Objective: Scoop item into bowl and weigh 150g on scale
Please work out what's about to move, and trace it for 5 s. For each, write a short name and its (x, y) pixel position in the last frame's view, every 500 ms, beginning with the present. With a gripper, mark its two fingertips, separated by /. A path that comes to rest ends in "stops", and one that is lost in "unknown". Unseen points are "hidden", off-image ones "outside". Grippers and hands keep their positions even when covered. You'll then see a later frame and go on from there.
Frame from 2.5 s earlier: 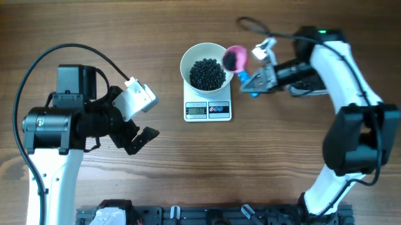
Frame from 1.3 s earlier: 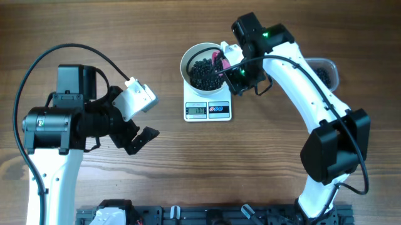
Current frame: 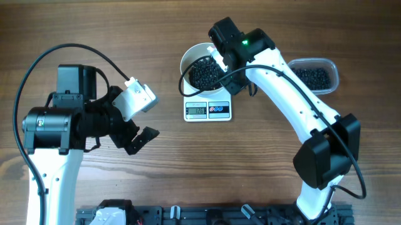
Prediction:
pink scoop with blue handle: (223, 67) (272, 61) (330, 60) (317, 81) (312, 82) (308, 80) (305, 81) (306, 82) (319, 80) (317, 76) (294, 63)
robot's right gripper: (238, 82)/(238, 81) (289, 71)/(290, 70) (334, 81)/(335, 80) (318, 103)/(319, 103) (322, 101)/(323, 101) (321, 101)/(322, 100) (311, 102)/(311, 101) (310, 103)/(310, 103) (322, 100)/(323, 100) (315, 102)/(315, 102) (291, 83)/(291, 83)

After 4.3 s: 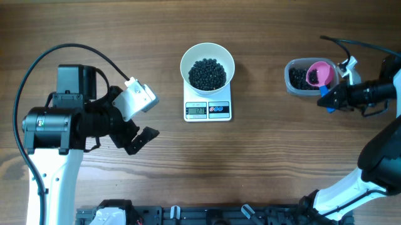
pink scoop with blue handle: (321, 81) (310, 67) (259, 58) (230, 56) (222, 52) (242, 39) (279, 52) (310, 80) (310, 82) (312, 82) (313, 82)
robot's right gripper: (318, 104)/(318, 104) (306, 90)/(306, 90) (259, 79)/(259, 79) (238, 80)/(238, 79) (242, 71)/(243, 70) (246, 63)/(247, 62) (325, 70)/(326, 69) (317, 103)/(318, 103) (316, 97)/(318, 97) (302, 74)/(331, 88) (291, 98)/(298, 131)

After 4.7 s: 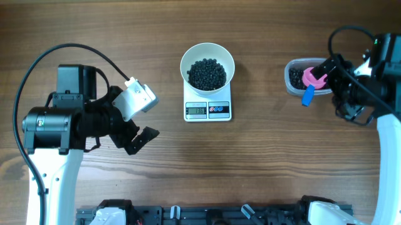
robot's right gripper: (312, 72)/(332, 101) (292, 98)/(291, 131) (302, 82)/(303, 114) (282, 101)/(287, 127) (298, 99)/(299, 124) (302, 99)/(304, 124) (308, 100)/(310, 125) (310, 82)/(311, 104) (306, 80)/(307, 95) (306, 84)/(307, 94) (304, 79)/(305, 94)

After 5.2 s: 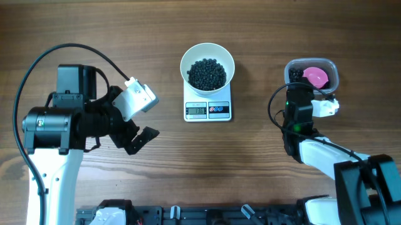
pink scoop with blue handle: (313, 82) (314, 82) (314, 82) (313, 82) (313, 82) (313, 82) (313, 81) (310, 77) (316, 76) (348, 48) (331, 58)
robot's right gripper: (303, 79)/(304, 94) (299, 82)/(299, 98) (303, 89)/(303, 105) (309, 87)/(308, 102) (311, 87)/(310, 100) (310, 88)/(309, 98) (308, 89)/(307, 95) (307, 88)/(307, 89) (312, 88)/(312, 88) (360, 55)/(360, 56) (326, 62)/(326, 62)

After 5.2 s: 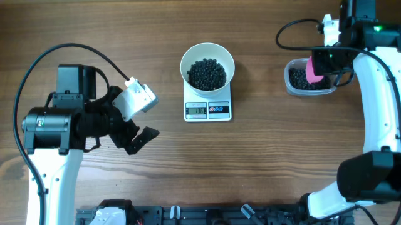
pink scoop with blue handle: (316, 69) (323, 75) (313, 75) (307, 77) (314, 78) (319, 76) (313, 69) (284, 60) (239, 56) (230, 55) (221, 55)
robot's right gripper: (322, 67)/(322, 67) (324, 69)/(325, 69) (310, 72)/(311, 72) (311, 75)/(312, 75) (330, 76)/(330, 76) (337, 79)/(338, 79) (335, 72)/(335, 72) (301, 62)/(301, 62) (250, 56)/(250, 56) (229, 59)/(229, 58) (223, 58)/(224, 58)

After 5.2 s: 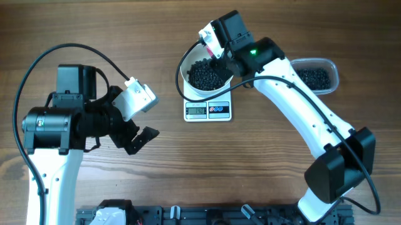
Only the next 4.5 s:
pink scoop with blue handle: (217, 55) (218, 54) (267, 44) (254, 45) (226, 54) (211, 62) (211, 66) (210, 69) (212, 67) (218, 64)
robot's right gripper: (223, 58)/(223, 57) (219, 59)/(219, 58) (280, 30)/(281, 30) (262, 46)/(263, 45) (226, 52)/(226, 51) (217, 63)/(217, 62) (208, 75)/(208, 74) (218, 67)/(219, 67) (222, 64)/(222, 64) (227, 59)/(227, 59)

